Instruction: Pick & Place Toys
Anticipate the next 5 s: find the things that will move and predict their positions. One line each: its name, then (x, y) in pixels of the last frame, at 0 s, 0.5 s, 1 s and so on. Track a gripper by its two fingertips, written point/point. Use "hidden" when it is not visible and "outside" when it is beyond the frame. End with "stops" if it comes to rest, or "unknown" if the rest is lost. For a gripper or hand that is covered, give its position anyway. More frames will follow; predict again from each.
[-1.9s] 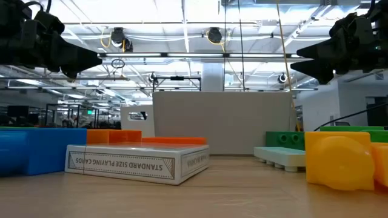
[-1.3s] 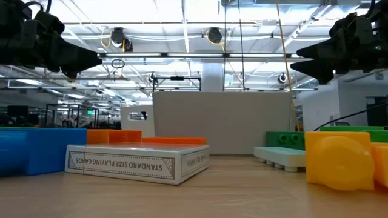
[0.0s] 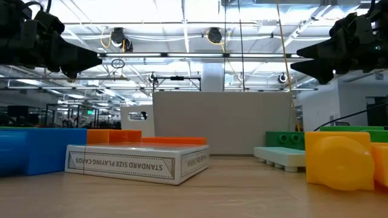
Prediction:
robot's right gripper: (299, 61)/(294, 72) (299, 61)/(294, 72) (299, 61)/(294, 72) (299, 61)/(294, 72) (300, 48)/(294, 67) (310, 3)/(296, 30) outside outside outside outside outside

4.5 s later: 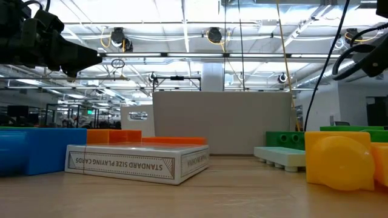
purple plush die: hidden hidden (380, 77) (271, 4) (216, 41) (205, 97) (198, 108) (187, 109) hidden hidden hidden
robot's right gripper: outside outside outside outside (234, 27)/(234, 36) (216, 77)/(216, 79) (206, 88)/(206, 88) (191, 71)/(193, 73) (193, 46)/(194, 50) (233, 87)/(232, 87) (227, 111)/(227, 111)

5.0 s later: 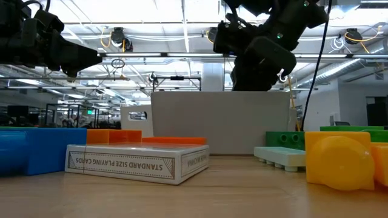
gray plastic bin: (221, 124) (217, 123) (213, 123) (211, 123) (216, 123) (218, 123) stops
robot's left gripper: (103, 60)/(98, 53) (103, 60)/(98, 53) (103, 60)/(98, 54) (103, 60)/(98, 53) (103, 60)/(98, 53) (103, 60)/(98, 53) (103, 60)/(98, 53) (103, 60)/(98, 53) (104, 51)/(99, 45) (103, 46)/(97, 32) (106, 25)/(97, 1)
robot's right gripper: (227, 111)/(227, 111) (225, 113)/(225, 113) (215, 115)/(215, 115) (241, 98)/(241, 98) (269, 96)/(269, 96) (276, 50)/(276, 50) (310, 39)/(310, 39) (333, 17)/(333, 17) outside stops

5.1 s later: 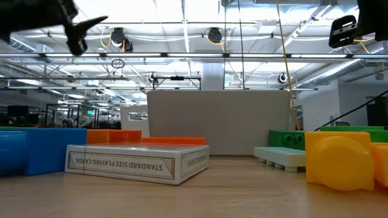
robot's left gripper: (112, 15)/outside outside outside outside outside outside outside outside outside outside outside

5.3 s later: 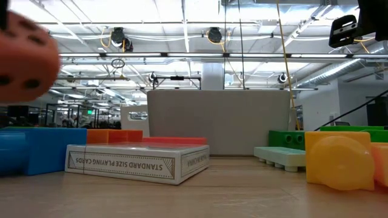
orange plush die: (11, 58) (157, 27) (241, 27) (248, 57) (249, 70) hidden hidden hidden hidden hidden hidden
robot's left gripper: outside (150, 4)/outside (229, 35)/(240, 25) (232, 41)/(237, 38) (231, 67)/(237, 67) (232, 63)/(242, 62) outside outside outside (123, 43)/(119, 26) (114, 49)/(109, 34)

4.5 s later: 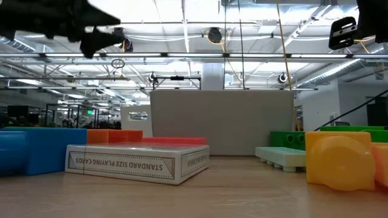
bright green toy block: (352, 141) (352, 141) (352, 141) (352, 141) (352, 141) (349, 129) (345, 113) (344, 109) (349, 122) (351, 127) (324, 68)
robot's left gripper: (124, 40)/(120, 23) (114, 49)/(109, 35) (110, 51)/(106, 38) (110, 48)/(106, 34) stops
robot's right gripper: (361, 1)/(361, 1) (361, 1)/(361, 1) outside (327, 19)/(318, 27) (321, 67)/(300, 78) (368, 134)/(336, 134) (353, 114)/(341, 116) (347, 89)/(335, 93) (358, 115)/(345, 117) (358, 114)/(345, 116) (323, 71)/(314, 76)

